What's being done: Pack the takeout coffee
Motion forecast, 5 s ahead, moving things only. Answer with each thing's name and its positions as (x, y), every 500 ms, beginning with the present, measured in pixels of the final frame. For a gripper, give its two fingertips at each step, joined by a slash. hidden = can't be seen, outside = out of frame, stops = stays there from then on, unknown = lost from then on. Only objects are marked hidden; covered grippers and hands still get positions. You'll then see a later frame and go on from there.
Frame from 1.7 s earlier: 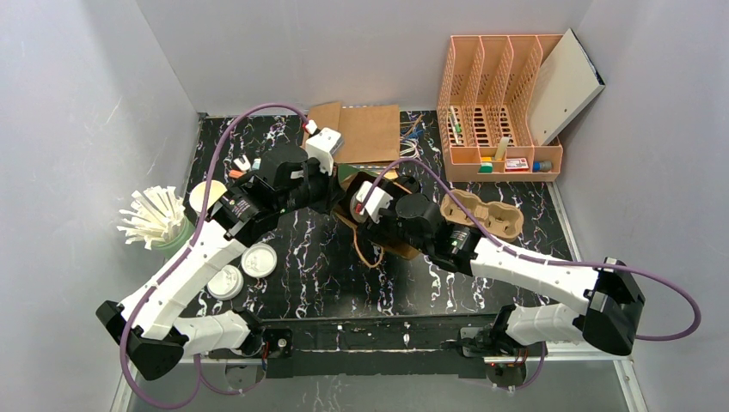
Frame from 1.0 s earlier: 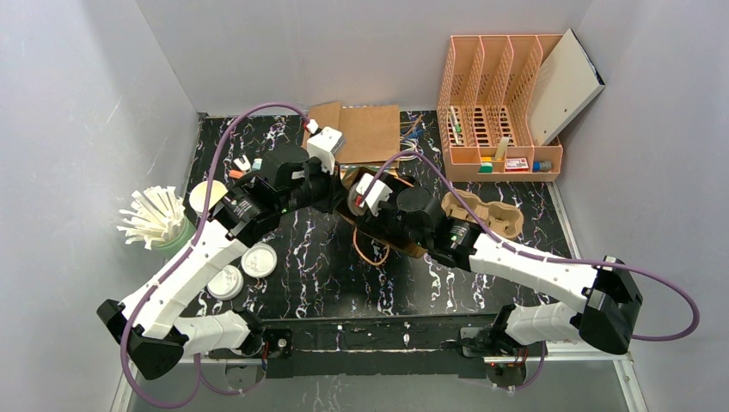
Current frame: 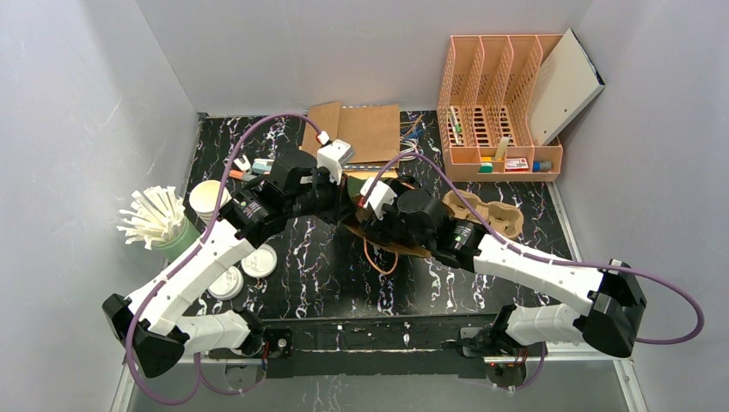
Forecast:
white-lidded coffee cup: hidden (368, 206) (367, 213) hidden hidden hidden hidden hidden hidden (370, 228) (371, 224)
left gripper: (346, 217)/(352, 212) (343, 220)/(349, 215) (340, 225)/(346, 220) (336, 225)/(343, 221) (333, 223)/(340, 219) (331, 222)/(338, 218) (330, 222)/(337, 217) (330, 222)/(337, 217) (331, 222)/(338, 217) stops
right gripper: (361, 222)/(375, 203) (364, 220)/(374, 197) (364, 227)/(374, 203) (361, 232)/(373, 210) (358, 234)/(371, 215) (357, 235)/(370, 216) (357, 234)/(370, 215) (357, 233)/(370, 214) (357, 229)/(372, 212) (360, 222)/(376, 208) (368, 208)/(383, 200)

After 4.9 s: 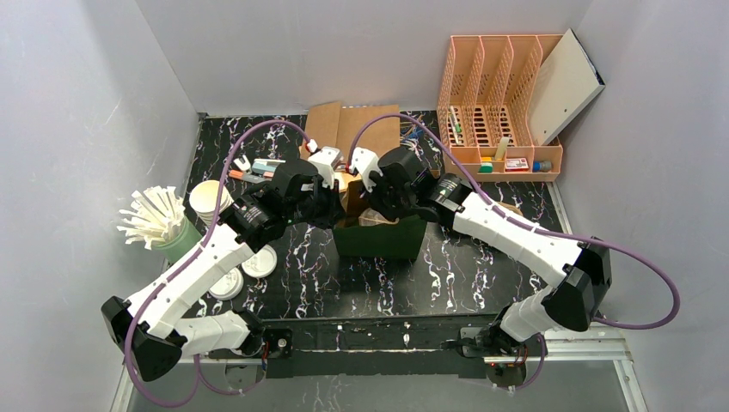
white-lidded coffee cup: (371, 224) (371, 223) (370, 222) (370, 222) (370, 222) (370, 222) (372, 226) (379, 229) (386, 233) stops
black-lidded coffee cup: hidden hidden (402, 216) (402, 216) (402, 216) (402, 216) (399, 213) (393, 209) (388, 205) stops
left gripper: (335, 224)/(343, 220) (335, 221)/(344, 216) (334, 209)/(346, 200) (341, 188)/(356, 190) (358, 181)/(370, 187) (354, 181)/(365, 183) (349, 187)/(358, 184) (348, 194)/(361, 190) (346, 201)/(363, 195) (344, 154)/(363, 147) (362, 152)/(376, 149)
right gripper: (369, 209)/(384, 201) (364, 201)/(379, 193) (365, 189)/(380, 189) (384, 159)/(396, 168) (428, 160)/(438, 164) (427, 174)/(436, 176) (417, 173)/(427, 174) (397, 162)/(409, 161) (376, 151)/(392, 148) (411, 152)/(423, 154) (415, 168)/(423, 170)

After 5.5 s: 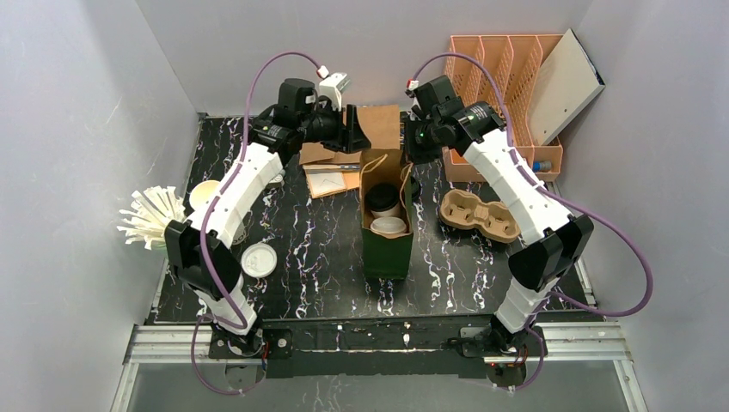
green paper bag: (386, 216) (384, 214) (385, 214) (387, 216) (384, 216) (379, 213) (373, 208) (372, 200) (370, 193) (361, 188) (359, 189)
white-lidded coffee cup: (387, 231) (385, 229) (387, 228) (389, 227) (384, 225) (374, 222) (365, 217) (359, 207) (359, 198) stops
left gripper: (355, 151)/(370, 147) (352, 147)/(371, 140) (360, 155)/(373, 151) (357, 159)/(369, 155) (352, 166)/(361, 160) (343, 174)/(352, 166) (343, 178)/(352, 170) (341, 180)/(350, 172) (337, 183)/(345, 174) (327, 186)/(336, 177) (323, 190)/(331, 182)
right gripper: (407, 160)/(416, 163) (391, 153)/(403, 154) (405, 146)/(418, 148) (391, 176)/(404, 182) (382, 203)/(394, 201) (376, 227)/(387, 211) (367, 230)/(378, 209) (359, 218)/(372, 198) (360, 210)/(372, 189) (370, 205)/(375, 182) (366, 203)/(371, 181)

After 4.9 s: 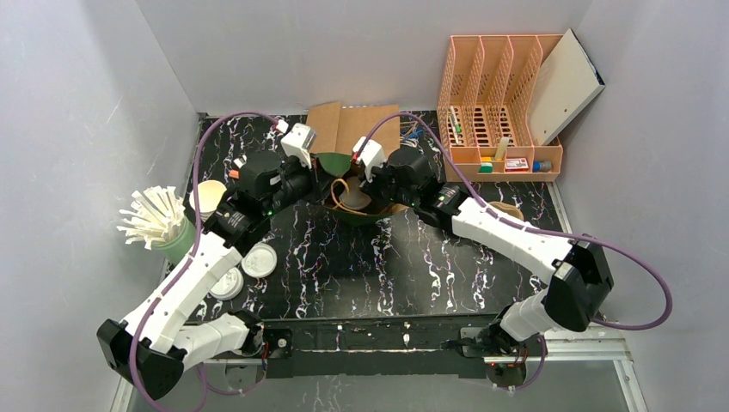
white-lidded coffee cup: (355, 195) (357, 195) (358, 196) (359, 197) (360, 198) (362, 199) (363, 199) (364, 200) stops
left gripper: (322, 190)/(330, 182) (324, 189)/(332, 181) (326, 188)/(334, 180) (327, 187)/(335, 179) (329, 185)/(337, 178) (330, 184)/(338, 177) (332, 183)/(340, 176) (334, 182)/(342, 175) (335, 181)/(343, 174) stops

